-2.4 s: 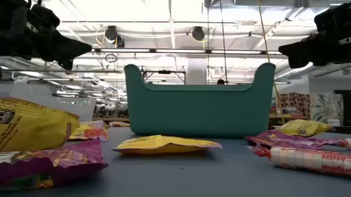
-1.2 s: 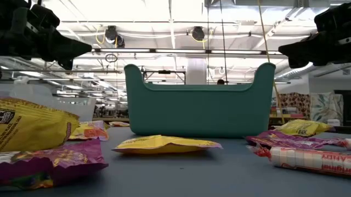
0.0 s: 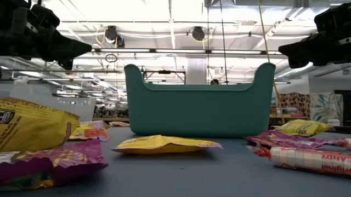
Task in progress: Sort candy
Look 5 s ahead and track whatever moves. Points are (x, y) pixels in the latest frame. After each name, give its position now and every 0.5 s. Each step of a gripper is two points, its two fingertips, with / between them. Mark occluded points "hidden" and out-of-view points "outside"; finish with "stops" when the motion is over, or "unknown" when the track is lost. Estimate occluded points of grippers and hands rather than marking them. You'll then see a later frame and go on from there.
robot's left gripper: (90, 50)/(90, 50) (90, 50)/(90, 50) (90, 50)/(90, 50) (90, 50)/(90, 50) (90, 49)/(90, 49) (90, 49)/(90, 49) (89, 51)/(88, 51) (90, 41)/(90, 40) outside outside outside
robot's right gripper: (280, 49)/(280, 49) (280, 49)/(280, 49) (280, 49)/(280, 49) (280, 49)/(280, 49) (280, 49)/(280, 49) (280, 49)/(280, 49) (280, 49)/(280, 49) (280, 49)/(280, 49) (280, 50)/(280, 50) (275, 51)/(275, 51) (272, 17)/(272, 17)

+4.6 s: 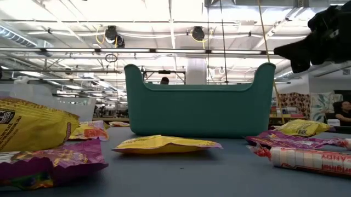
robot's left gripper: outside outside (129, 24)/(129, 24) (128, 35)/(129, 35) (122, 37)/(123, 37) (118, 74)/(118, 74) (108, 93)/(109, 93) (104, 107)/(107, 107) (108, 112)/(107, 112) (108, 112)/(103, 111) (108, 112)/(102, 111)
robot's right gripper: (275, 48)/(275, 48) (270, 7)/(270, 7) (248, 34)/(248, 34) (239, 46)/(239, 46) (234, 57)/(234, 57) (231, 61)/(231, 61) (234, 67)/(234, 67) (236, 69)/(236, 69) (238, 75)/(238, 75) stops

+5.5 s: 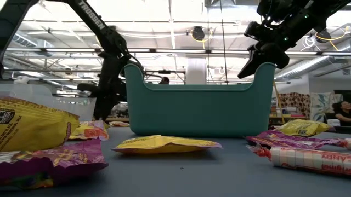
pink wrapped candy roll: hidden hidden hidden hidden hidden (104, 112) hidden (173, 50) (208, 25) (219, 22) (229, 20)
robot's left gripper: (102, 120)/(96, 119) (97, 123)/(91, 122) (98, 125)/(93, 125) (95, 124)/(93, 124) (103, 116)/(101, 116) (106, 108)/(105, 108) (132, 82)/(132, 82) (177, 53)/(177, 52) (212, 16)/(212, 14) (226, 11)/(227, 9) (230, 20)/(231, 18)
robot's right gripper: (238, 76)/(238, 76) (238, 76)/(238, 76) (238, 75)/(238, 75) (238, 75)/(238, 75) (238, 75)/(238, 75) (237, 74)/(237, 74) (226, 60)/(226, 60) (224, 53)/(224, 53) (216, 47)/(216, 50) (219, 39)/(217, 44) (222, 44)/(220, 49)

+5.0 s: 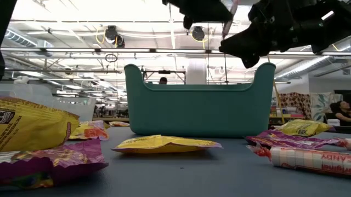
pink wrapped candy roll: (229, 20) (191, 2) (182, 28) (163, 30) (146, 23) (141, 16) (123, 33) (97, 63) (74, 84) (65, 93) (63, 97)
robot's left gripper: (230, 20)/(231, 18) (193, 3)/(193, 1) (172, 41)/(172, 40) (163, 29)/(163, 28) (147, 23)/(146, 21) (143, 15)/(142, 12) (122, 41)/(122, 39) (98, 66)/(98, 65) (78, 81)/(79, 80) (68, 92)/(69, 92) (63, 100)/(65, 100)
robot's right gripper: (222, 44)/(220, 49) (224, 56)/(222, 59) (221, 46)/(219, 47) (220, 50)/(218, 51) (220, 48)/(218, 51) (222, 47)/(220, 51) (223, 50)/(221, 54) stops

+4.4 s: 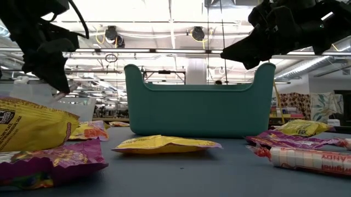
robot's left gripper: (67, 92)/(68, 92) (65, 98)/(67, 97) (61, 108)/(63, 109) (62, 108)/(66, 108) (91, 82)/(94, 81) (117, 66)/(119, 66) (120, 68)/(124, 69) (124, 79)/(126, 81) (137, 71)/(140, 73) stops
robot's right gripper: (224, 51)/(221, 55) (224, 53)/(222, 56) (224, 52)/(222, 55) (224, 57)/(222, 59) (235, 65)/(238, 64) (240, 74)/(243, 74) (228, 94)/(231, 94) (229, 109)/(230, 108) (231, 112)/(230, 111) (237, 121)/(235, 118) (238, 126)/(236, 122)

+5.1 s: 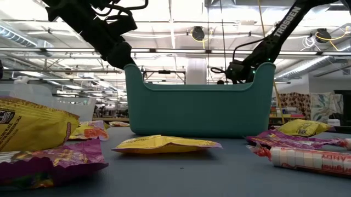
pink wrapped candy roll: hidden hidden hidden hidden hidden hidden (223, 70) (219, 49) (216, 34) stops
robot's right gripper: (239, 126)/(236, 122) (235, 118)/(230, 113) (237, 129)/(231, 125) (238, 130)/(236, 129) (239, 123)/(238, 122) (233, 102)/(233, 102) (219, 54)/(219, 55) (217, 42)/(217, 43) (214, 30)/(214, 30) stops

